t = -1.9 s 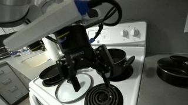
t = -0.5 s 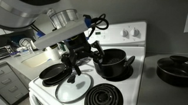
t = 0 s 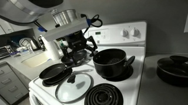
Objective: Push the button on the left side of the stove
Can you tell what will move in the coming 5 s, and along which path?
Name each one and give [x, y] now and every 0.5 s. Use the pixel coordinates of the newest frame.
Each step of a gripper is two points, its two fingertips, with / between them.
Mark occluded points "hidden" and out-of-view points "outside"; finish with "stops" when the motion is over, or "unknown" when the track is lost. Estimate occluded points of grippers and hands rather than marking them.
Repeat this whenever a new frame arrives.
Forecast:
black two-finger robot gripper: [76, 64]/[94, 56] [71, 57]/[88, 52] [71, 56]/[87, 51] [68, 54]/[82, 49] [67, 52]/[79, 47] [67, 51]/[78, 46] [65, 50]/[76, 46] [66, 48]/[75, 44] [64, 47]/[73, 43] [60, 46]/[70, 43] [61, 40]/[69, 37]

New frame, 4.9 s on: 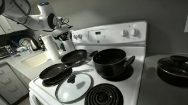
black two-finger robot gripper: [60, 41]/[69, 38] [62, 36]/[70, 33] [64, 37]/[71, 33] [66, 38]/[72, 34] [66, 38]/[72, 34] [65, 38]/[72, 34] [65, 37]/[72, 34] [65, 37]/[72, 34] [65, 36]/[72, 34] [65, 37]/[72, 34] [64, 38]/[72, 36]

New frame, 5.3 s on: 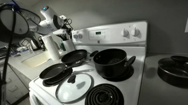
black two-finger robot gripper: [63, 39]/[72, 37] [64, 39]/[72, 37] [65, 39]/[72, 37] [65, 39]/[73, 37] [69, 38]/[74, 35] [70, 37]/[75, 34] [70, 36]/[75, 34] [70, 36]/[74, 34] [72, 35]/[74, 34] stops

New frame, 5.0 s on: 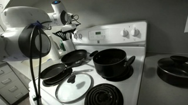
black two-finger robot gripper: [73, 34]/[74, 34] [73, 35]/[74, 34] [73, 35]/[74, 35] [73, 35]/[74, 35] [73, 35]/[74, 35] [73, 34]/[74, 34] [72, 32]/[74, 31] [72, 30]/[73, 30] [69, 32]/[70, 32] [65, 30]/[67, 30] [62, 29]/[68, 28]

